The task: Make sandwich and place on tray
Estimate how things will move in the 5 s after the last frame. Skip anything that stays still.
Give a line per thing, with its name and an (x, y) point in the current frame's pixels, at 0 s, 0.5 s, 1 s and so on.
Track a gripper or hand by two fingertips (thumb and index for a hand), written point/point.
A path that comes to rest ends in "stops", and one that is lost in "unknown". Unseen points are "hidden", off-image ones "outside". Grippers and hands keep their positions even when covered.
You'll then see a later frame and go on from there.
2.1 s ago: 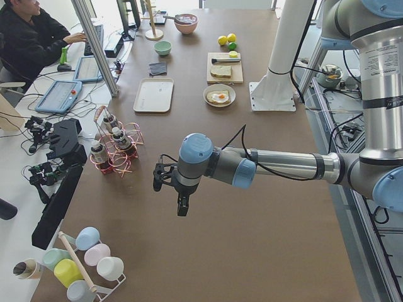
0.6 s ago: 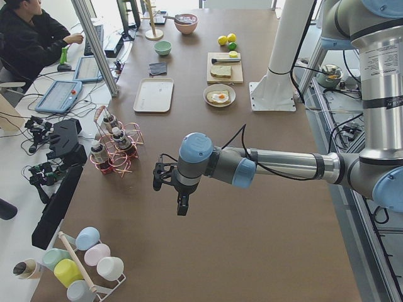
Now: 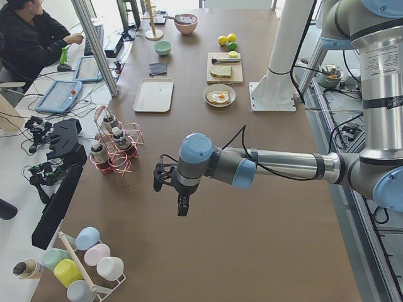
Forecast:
robot's left gripper: (180, 212)/(182, 190) (181, 213)/(182, 190) (181, 213)/(182, 190) (180, 212)/(182, 189) (179, 211)/(181, 188) (179, 209)/(182, 187) (179, 207)/(182, 185) (179, 207)/(182, 184) (178, 205)/(181, 183) (177, 191)/(179, 170) (174, 164)/(175, 144)
robot's right gripper: (205, 2)/outside (205, 2)/outside (206, 2)/outside (206, 2)/outside (206, 2)/outside (206, 2)/outside (206, 2)/outside (206, 2)/outside (204, 2)/outside (198, 3)/outside (190, 9)/(190, 5)

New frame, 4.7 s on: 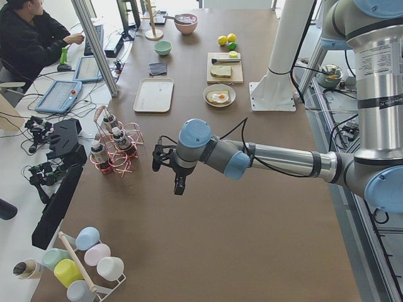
robot's left gripper: (176, 178)/(178, 158) (173, 153)/(173, 134) (176, 130)/(175, 113) (188, 115)/(188, 98) (203, 102)/(203, 87) (214, 93)/(214, 76) (219, 93)/(219, 76) stops
robot's right gripper: (193, 5)/(193, 1) (189, 14)/(190, 10) (190, 29)/(191, 25) (197, 37)/(198, 34) (202, 42)/(203, 40) (204, 44)/(205, 42) (205, 49)/(206, 47) (213, 59)/(213, 57) (219, 63)/(218, 60) (222, 67)/(221, 63) (222, 70)/(221, 66)

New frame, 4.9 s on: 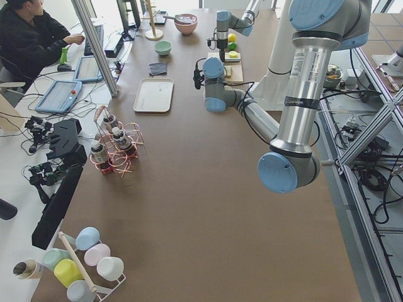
plain bread slice: (221, 71) (221, 71) (221, 71) (221, 69) (220, 69) (220, 74) (219, 80) (219, 84) hidden hidden hidden
robot's left gripper: (219, 94)/(218, 77) (219, 94)/(218, 77) (218, 95)/(217, 78) (218, 95)/(217, 78) (218, 95)/(217, 78) (218, 96)/(217, 79) (217, 98)/(215, 82) (217, 101)/(215, 84) stops
robot's right gripper: (222, 69)/(221, 65) (221, 71)/(221, 68) (220, 69)/(220, 69) (219, 66)/(219, 65) (219, 68)/(219, 68) (221, 77)/(221, 77) (219, 81)/(219, 80) (216, 84)/(216, 83) (214, 88)/(214, 87) stops

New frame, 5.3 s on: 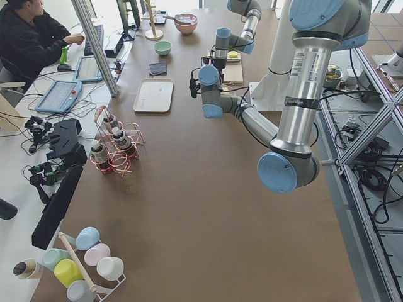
robot's left gripper: (215, 102)/(214, 86) (215, 102)/(213, 86) (215, 101)/(213, 85) (214, 102)/(212, 86) (214, 105)/(213, 90) (217, 107)/(216, 94) (221, 109)/(220, 98) (223, 111)/(222, 101) (223, 109)/(222, 103) (222, 109)/(221, 104) (221, 107)/(221, 106)
robot's right gripper: (217, 90)/(216, 88) (217, 86)/(214, 83) (214, 74)/(211, 72) (207, 53)/(205, 53) (208, 34)/(206, 37) (208, 27)/(207, 31) stops

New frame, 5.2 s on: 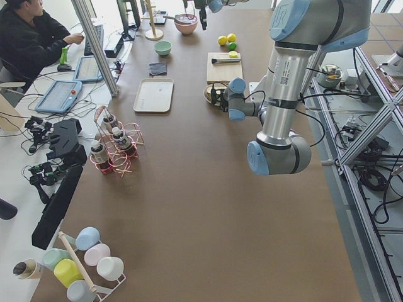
plain bread slice: (218, 93) (215, 89) (212, 86) (203, 84) (194, 82) (184, 80) (167, 84) (149, 88) (150, 89) stops
round white plate: (219, 94) (217, 91) (213, 88) (205, 86) (196, 84) (186, 82) (168, 86) (151, 89) (151, 91) stops
bread slice with fried egg: (219, 96) (216, 93) (213, 90) (204, 87) (195, 85) (186, 84) (168, 87) (151, 91) (151, 92) stops
person's hand: (81, 35)/(84, 36) (80, 34)/(83, 36) (80, 34)/(83, 36) (78, 33)/(82, 35) (77, 32)/(80, 34) stops
robot's left gripper: (220, 107)/(220, 106) (219, 104)/(219, 104) (212, 98)/(212, 98) (205, 93)/(205, 93) (197, 94)/(197, 93) (189, 93)/(189, 93) (174, 95)/(174, 94) (159, 100)/(158, 99) (158, 100)/(158, 100) (161, 101)/(161, 100) (163, 103)/(160, 98)
robot's right gripper: (206, 28)/(205, 32) (206, 28)/(205, 31) (204, 27)/(203, 30) (198, 26)/(197, 29) (190, 23)/(190, 26) (185, 22)/(186, 25) stops

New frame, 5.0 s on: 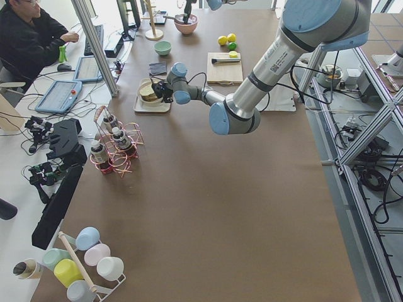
robot's left gripper: (163, 103)/(160, 98) (163, 105)/(156, 93) (163, 105)/(156, 92) (170, 101)/(163, 87) (175, 106)/(169, 92) (175, 125)/(171, 109) (167, 148)/(166, 132) (160, 176)/(164, 159) (164, 199)/(170, 178) (181, 207)/(185, 184) (192, 212)/(194, 189)
robot's right gripper: (184, 23)/(185, 25) (184, 22)/(185, 25) (184, 22)/(185, 25) (184, 22)/(185, 25) (182, 17)/(183, 20) (186, 18)/(185, 17) (193, 14)/(192, 10) (199, 4)/outside (205, 2)/outside (208, 2)/outside (207, 3)/outside

